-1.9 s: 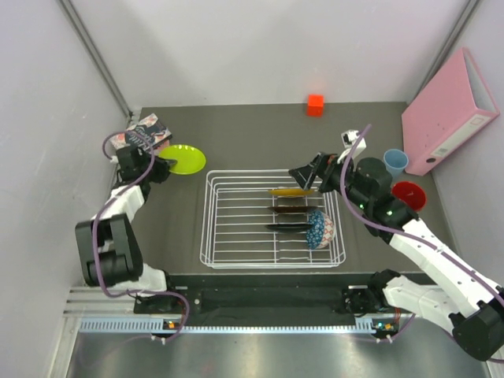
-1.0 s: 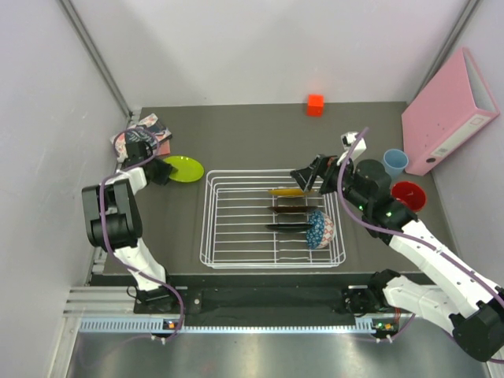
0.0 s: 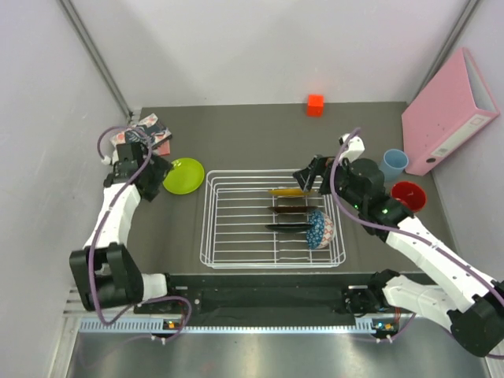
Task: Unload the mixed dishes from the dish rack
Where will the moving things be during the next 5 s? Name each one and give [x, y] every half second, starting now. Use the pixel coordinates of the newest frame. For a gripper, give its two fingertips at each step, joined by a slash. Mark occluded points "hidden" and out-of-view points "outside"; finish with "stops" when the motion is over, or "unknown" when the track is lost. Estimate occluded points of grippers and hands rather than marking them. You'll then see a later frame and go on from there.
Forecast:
black plate: [289, 227] [289, 227] [289, 227] [289, 227] [289, 227] [289, 224] [288, 219] [282, 195] [273, 172] stops
yellow plate: [291, 191] [291, 191] [291, 191] [291, 191] [291, 191] [288, 190] [283, 187] [281, 187] [281, 187] hidden hidden
blue and pink patterned bowl: [320, 229] [320, 229] [320, 229] [320, 229] [320, 229] [319, 225] [318, 220] stops
robot's left gripper: [159, 190]/[172, 169] [230, 166]/[254, 168] [274, 208]/[285, 234] [282, 216]/[286, 236] [287, 227]/[288, 233] [288, 236]/[288, 236] [286, 232]/[286, 232] [281, 191]/[281, 192] [275, 190]/[275, 191] [277, 185]/[277, 186] [280, 190]/[280, 191]
robot's right gripper: [295, 172]/[319, 171] [311, 162]/[337, 164] [314, 160]/[340, 162] [313, 162]/[339, 164] [312, 164]/[338, 165] [312, 164]/[338, 165] [312, 164]/[338, 165] [317, 159]/[343, 161] [313, 148]/[338, 152] [290, 166]/[312, 168] [290, 165]/[300, 166]

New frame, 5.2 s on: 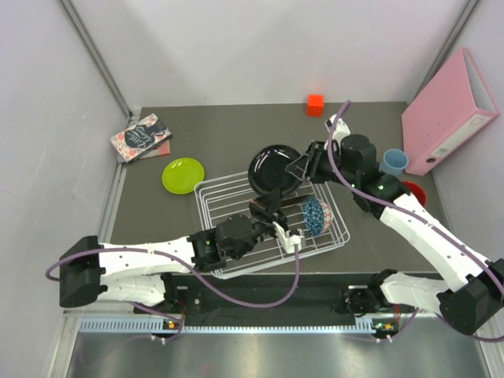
black plate: [275, 171] [286, 164] [300, 155] [301, 153] [289, 156] [282, 157] [275, 160] [215, 136] [154, 157] [140, 178] [142, 185]
robot's left gripper: [280, 192]/[280, 192] [271, 172]/[280, 193] [219, 141]/[249, 154] [231, 141]/[240, 131] [263, 161]/[264, 150] [268, 162]/[269, 162] [265, 167]/[266, 166] [209, 148]/[210, 147] [153, 169]/[153, 167] [141, 190]/[141, 188] [144, 196]/[144, 194]
robot's right gripper: [288, 167]/[295, 167] [299, 162]/[300, 162] [316, 150]/[317, 150] [317, 148]/[318, 148] [303, 150]/[304, 150] [291, 149]/[292, 149] [282, 159]/[296, 159] [308, 156]/[331, 158] [310, 167]/[333, 168] [306, 173]/[328, 173] [305, 174]/[327, 174]

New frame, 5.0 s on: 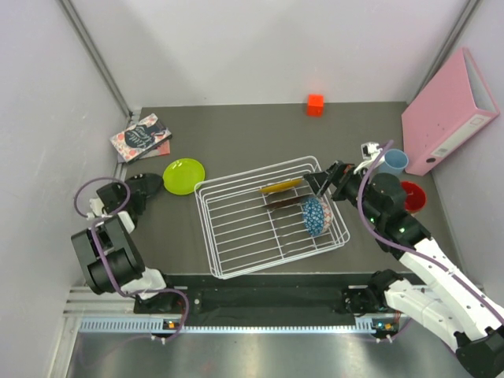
robot's left gripper: [144, 196]/[144, 194] [141, 194]/[140, 190] [145, 209]/[143, 192] [150, 204]/[148, 184] [199, 153]/[210, 142] [266, 188]/[280, 194] [259, 193]/[269, 204] [270, 197]/[276, 207] [283, 203]/[285, 207] [285, 203]/[286, 205] [281, 199]/[282, 201]
robot's right gripper: [305, 174]/[327, 174] [305, 175]/[326, 175] [302, 176]/[324, 176] [299, 177]/[319, 178] [304, 172]/[327, 174] [310, 165]/[335, 166] [308, 172]/[335, 169] [305, 173]/[331, 170] stops

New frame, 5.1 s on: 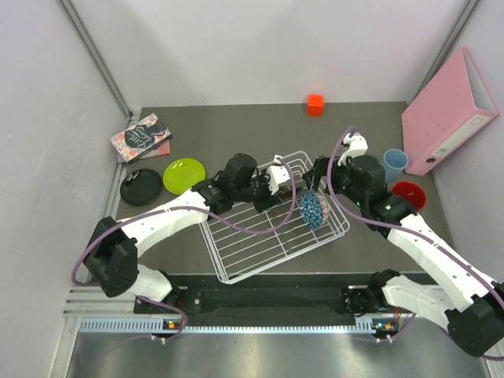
red floral plate: [281, 195] [275, 168] [276, 166] [278, 178] [280, 179] [282, 174] [295, 155] [299, 154] [291, 160] [278, 162] [274, 164]
blue and pink patterned bowl: [314, 209] [310, 197] stops
robot's left gripper: [281, 198]/[282, 200] [276, 174]/[277, 176] [274, 167]/[275, 169] [282, 199]/[282, 200] [285, 196]/[286, 198] [284, 197]/[285, 198] [262, 157]/[281, 179] [177, 125]/[206, 118] [250, 165]/[258, 150] [261, 163]/[265, 152] [268, 167]/[269, 165]
robot's right gripper: [304, 175]/[330, 172] [313, 164]/[339, 164] [315, 153]/[338, 159] [294, 160]/[314, 167] [296, 169]/[306, 171] [297, 166]/[297, 166] [310, 153]/[310, 153] [322, 148]/[322, 148] [314, 152]/[314, 152] [300, 153]/[300, 153] [292, 157]/[292, 157]

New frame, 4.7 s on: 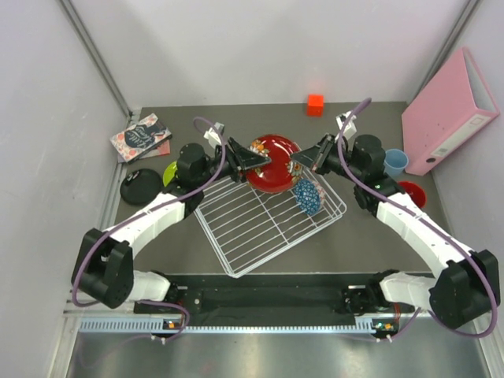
red floral plate: [273, 163] [274, 165] [267, 164] [217, 150] [167, 158] [155, 172] [169, 170] [178, 172] [180, 173] stops
robot's left gripper: [268, 166]/[270, 159] [267, 167]/[268, 165] [264, 167]/[265, 166] [202, 149]/[203, 147] [148, 162]/[150, 159] [149, 180]/[150, 177] [166, 179]/[166, 176] [175, 178]/[175, 175] [175, 180]/[178, 170] [172, 194]/[177, 183] [174, 193]/[175, 191]
robot's right gripper: [291, 156]/[291, 156] [292, 158]/[292, 158] [292, 159]/[292, 159] [293, 157]/[311, 159] [298, 172]/[317, 173] [298, 178]/[316, 178] [297, 181]/[315, 182] [295, 183]/[313, 184] stops

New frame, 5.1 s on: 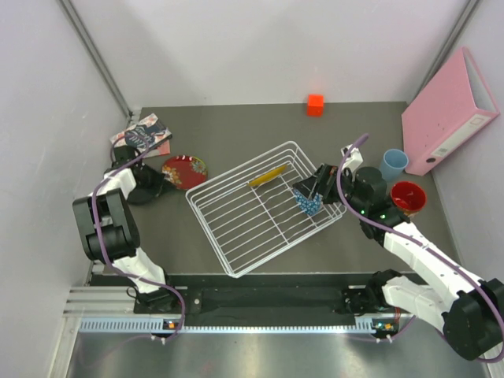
blue and pink patterned bowl: [310, 197] [310, 197] [310, 197] [310, 197] [310, 197] [310, 197] [310, 197] [310, 197] [313, 194] [313, 192] [306, 185]
robot's left gripper: [175, 187]/[175, 187] [176, 186]/[176, 186] [179, 193]/[180, 190] [178, 197]/[180, 192] [160, 170]/[165, 162] [233, 151]/[257, 154] [263, 162]/[281, 180] [266, 174]/[273, 184] [272, 180]/[272, 180] [270, 181]/[270, 181] [268, 177]/[268, 177]
robot's right gripper: [294, 184]/[311, 186] [294, 185]/[311, 187] [293, 186]/[311, 187] [293, 186]/[311, 188] [293, 186]/[311, 188] [298, 169]/[318, 171] [302, 169]/[323, 172] [302, 170]/[324, 172] [302, 170]/[324, 172] [302, 170]/[324, 172] [309, 175]/[334, 180]

